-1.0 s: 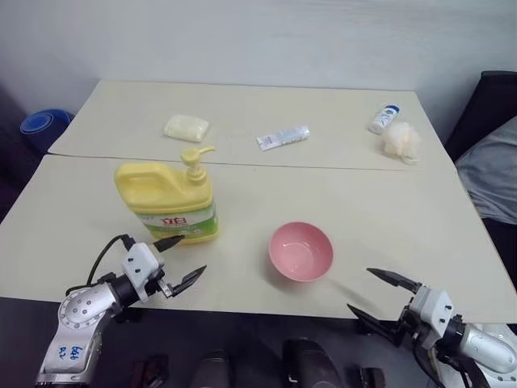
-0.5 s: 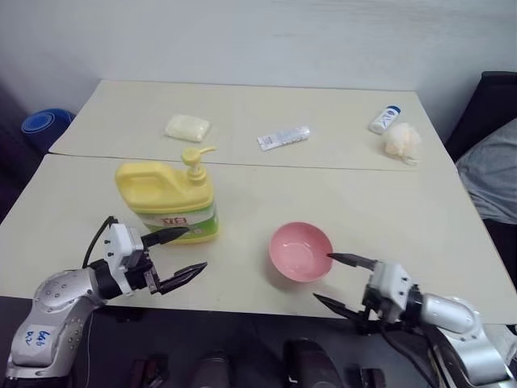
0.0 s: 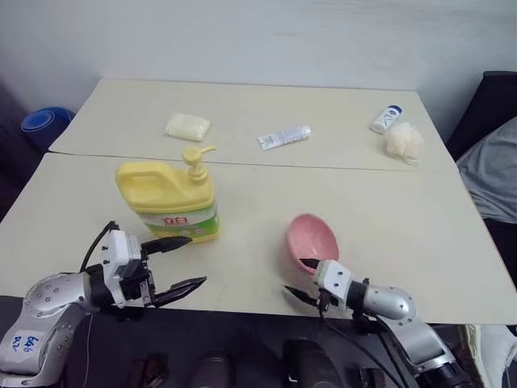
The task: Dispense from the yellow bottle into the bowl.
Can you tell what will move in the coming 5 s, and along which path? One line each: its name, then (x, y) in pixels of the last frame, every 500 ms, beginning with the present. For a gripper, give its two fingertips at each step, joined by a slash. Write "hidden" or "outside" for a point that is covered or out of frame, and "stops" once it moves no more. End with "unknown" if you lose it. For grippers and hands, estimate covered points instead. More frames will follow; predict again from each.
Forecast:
pink bowl: (312, 244) (295, 235) (305, 226) (295, 224) (294, 218) (282, 196) (263, 152) (243, 148) (239, 141) (243, 147) (244, 146)
left gripper: (193, 239)/(207, 277) (188, 234)/(204, 270) (180, 223)/(200, 259) (188, 230)/(207, 266) (193, 228)/(210, 264) (192, 189)/(208, 220) (188, 101)/(200, 118) (195, 141)/(196, 145) (197, 137)/(199, 141) (200, 141)/(201, 145) (204, 146)/(206, 149)
right gripper: (299, 259)/(284, 285) (288, 259)/(284, 264) (302, 250)/(300, 255) (291, 244)/(290, 261) (282, 231)/(277, 249) (274, 218)/(269, 226) (261, 179)/(257, 190) (245, 173)/(241, 186) (242, 167)/(238, 179) (245, 171)/(242, 183) (245, 169)/(242, 182)

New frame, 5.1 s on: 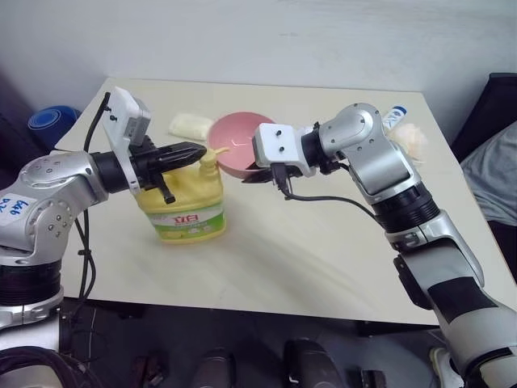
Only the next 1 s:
pink bowl: (244, 145) (254, 153) (322, 179)
left gripper: (205, 147)/(207, 150) (196, 150)/(198, 154) (208, 210)/(209, 214)
right gripper: (245, 169)/(242, 182) (255, 175)/(251, 188) (317, 198)/(311, 208)

